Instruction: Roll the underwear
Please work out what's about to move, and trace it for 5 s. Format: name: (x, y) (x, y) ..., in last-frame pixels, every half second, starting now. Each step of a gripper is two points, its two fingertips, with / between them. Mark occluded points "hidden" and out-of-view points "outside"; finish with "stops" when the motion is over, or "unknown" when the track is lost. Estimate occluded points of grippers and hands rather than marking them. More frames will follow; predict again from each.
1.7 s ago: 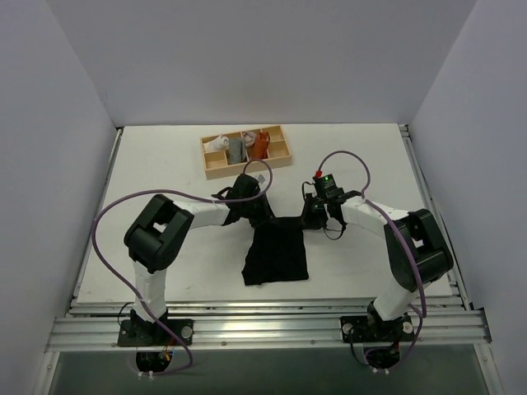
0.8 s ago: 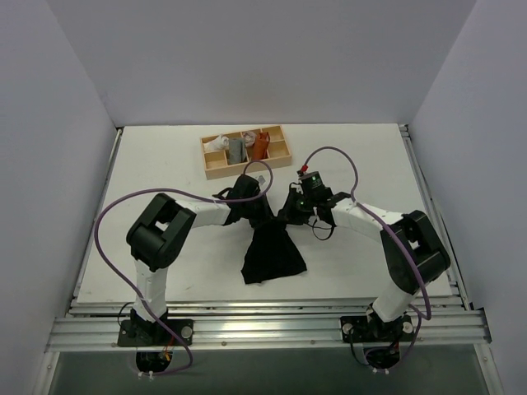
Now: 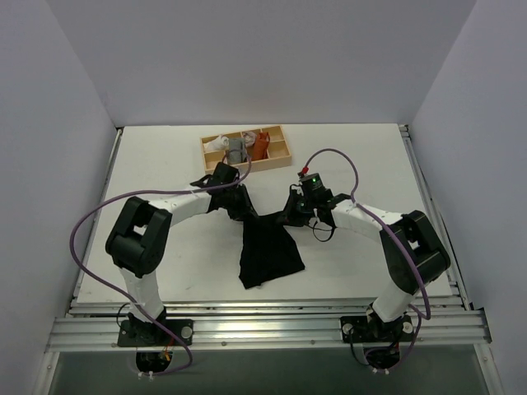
black underwear: (268, 251) (268, 251) (268, 252) (265, 254) (263, 256) (264, 257) (264, 257) (263, 256) (262, 256) stops
robot's left gripper: (257, 218)/(259, 217) (254, 219)/(256, 218) (256, 223)/(257, 222) (257, 223)/(258, 222) (249, 225)/(255, 223) (249, 227)/(256, 222) (235, 221)/(241, 217) (236, 232)/(241, 229) (238, 232)/(242, 229) (237, 231)/(241, 228) (232, 230)/(238, 225)
robot's right gripper: (279, 224)/(279, 224) (280, 225)/(280, 225) (274, 221)/(275, 221) (258, 229)/(258, 229) (257, 231)/(258, 231) (258, 231)/(258, 231) (258, 231)/(259, 231) (256, 228)/(256, 228) (247, 232)/(247, 232) (240, 236)/(246, 236) (241, 233)/(245, 234)

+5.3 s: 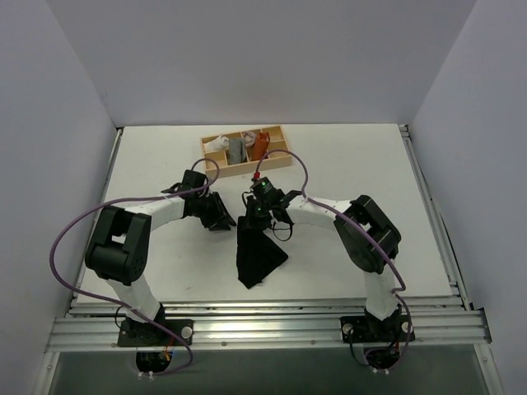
black underwear: (258, 253) (258, 251) (265, 246) (265, 247) (269, 252) (269, 252) (269, 251) (271, 252) (271, 252) (268, 251) (266, 250)
robot's left gripper: (230, 228)/(236, 224) (236, 232)/(240, 229) (243, 236)/(244, 235) (229, 233)/(234, 228) (232, 214)/(238, 209) (236, 214)/(241, 209) (242, 214)/(248, 208) (243, 226)/(249, 222) (243, 227)/(248, 223) (240, 226)/(244, 223) (238, 225)/(242, 222)
robot's right gripper: (246, 230)/(246, 230) (248, 227)/(249, 227) (246, 222)/(247, 222) (245, 225)/(249, 226) (247, 229)/(255, 229) (247, 228)/(253, 228) (245, 226)/(253, 226) (246, 226)/(253, 226) (261, 221)/(270, 221) (285, 243)/(295, 241) (284, 257)/(294, 252)

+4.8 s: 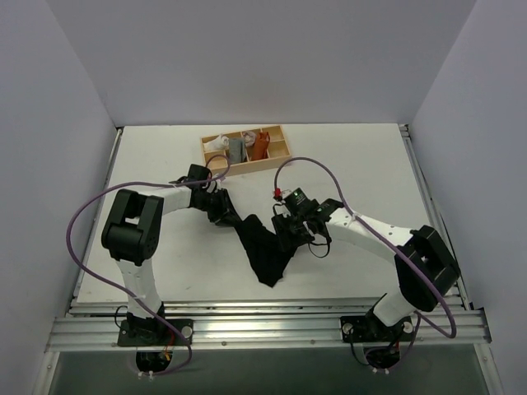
black underwear: (267, 250) (266, 250) (263, 248) (260, 247) (260, 248) (260, 247) (259, 247) (259, 246) (257, 245) (253, 251) (249, 256)
robot's left gripper: (238, 225)/(242, 222) (238, 225)/(242, 222) (225, 219)/(233, 214) (224, 215)/(233, 209) (239, 222)/(246, 216) (241, 228)/(247, 223) (241, 228)/(247, 223) (240, 228)/(246, 223) (236, 227)/(242, 221) stops
robot's right gripper: (284, 251)/(294, 247) (286, 261)/(296, 256) (284, 257)/(295, 251) (281, 252)/(295, 244) (281, 248)/(293, 237) (279, 251)/(291, 240) (275, 250)/(285, 241) (283, 245)/(287, 241) (283, 240)/(283, 240) (258, 264)/(258, 264) (256, 280)/(256, 280)

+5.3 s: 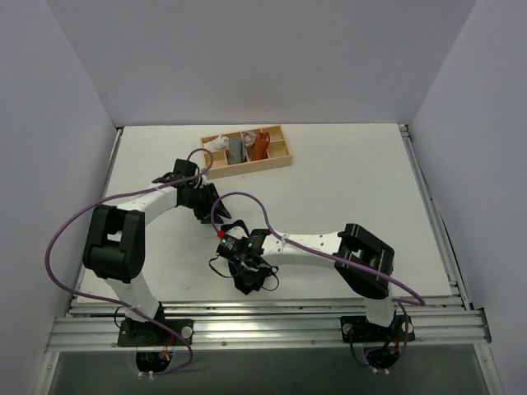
black underwear: (246, 259) (245, 261) (244, 262) (243, 264) (241, 267) stops
robot's left gripper: (223, 221)/(231, 216) (212, 247)/(217, 244) (219, 271)/(225, 264) (228, 270)/(228, 270) (230, 273)/(232, 271) (222, 262)/(228, 256) (221, 271)/(229, 265) (222, 283)/(229, 276) (223, 282)/(230, 275) (225, 283)/(230, 278) (228, 280)/(229, 279)
robot's right gripper: (257, 282)/(257, 282) (248, 279)/(248, 279) (246, 284)/(246, 284) (241, 284)/(241, 284) (233, 288)/(234, 288) (227, 257)/(232, 256) (232, 229)/(239, 228) (235, 236)/(243, 234) (230, 242)/(240, 239) (236, 240)/(237, 240) (235, 240)/(238, 239)

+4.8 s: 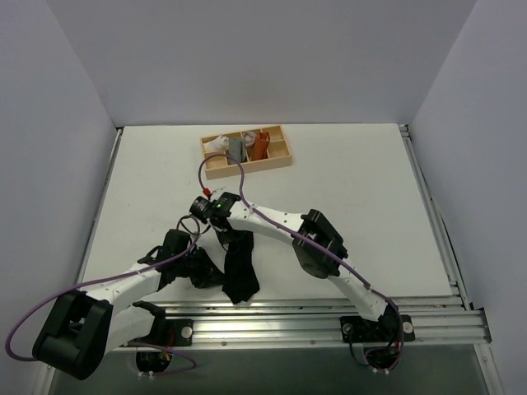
robot's left gripper: (228, 281)/(229, 280) (228, 281)/(229, 279) (228, 281)/(229, 279) (228, 281)/(229, 279) (229, 280)/(229, 280) (229, 279)/(229, 279) (230, 278)/(230, 278) (225, 244)/(228, 241) (223, 236)/(230, 231) (221, 225)/(230, 221) (220, 231)/(220, 231)
robot's right gripper: (235, 240)/(238, 240) (234, 240)/(239, 239) (235, 239)/(240, 238) (237, 238)/(241, 237) (239, 236)/(239, 236) (235, 229)/(235, 229) (230, 229)/(230, 229) (230, 221)/(237, 222) (251, 245)/(258, 245) (249, 267)/(256, 267) (259, 278)/(266, 278)

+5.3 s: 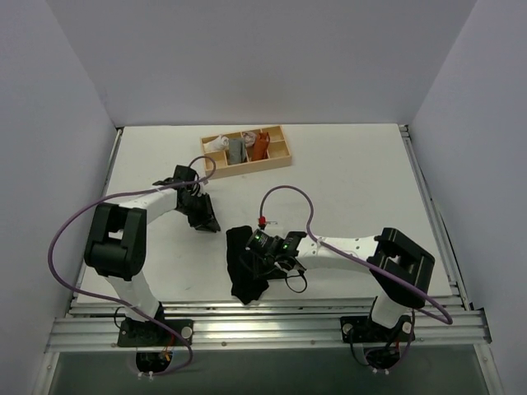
black underwear: (245, 266) (245, 266) (245, 266) (245, 266) (243, 267) (243, 267) (241, 267) (238, 267) (239, 256) (244, 240) (245, 239)
robot's left gripper: (217, 230)/(221, 228) (228, 225)/(236, 223) (232, 232)/(240, 229) (228, 236)/(228, 236) (224, 236)/(228, 235) (222, 228)/(228, 225) (236, 237)/(239, 234) (226, 244)/(229, 241) (216, 247)/(220, 244) (205, 204)/(214, 199) (213, 238)/(220, 235)
robot's right gripper: (261, 278)/(268, 278) (261, 278)/(268, 278) (261, 278)/(268, 278) (272, 284)/(273, 284) (268, 278)/(270, 279) (244, 276)/(247, 276) (242, 286)/(245, 286) (249, 288)/(252, 288) (258, 280)/(260, 280) (284, 201)/(290, 200) (261, 217)/(268, 216)

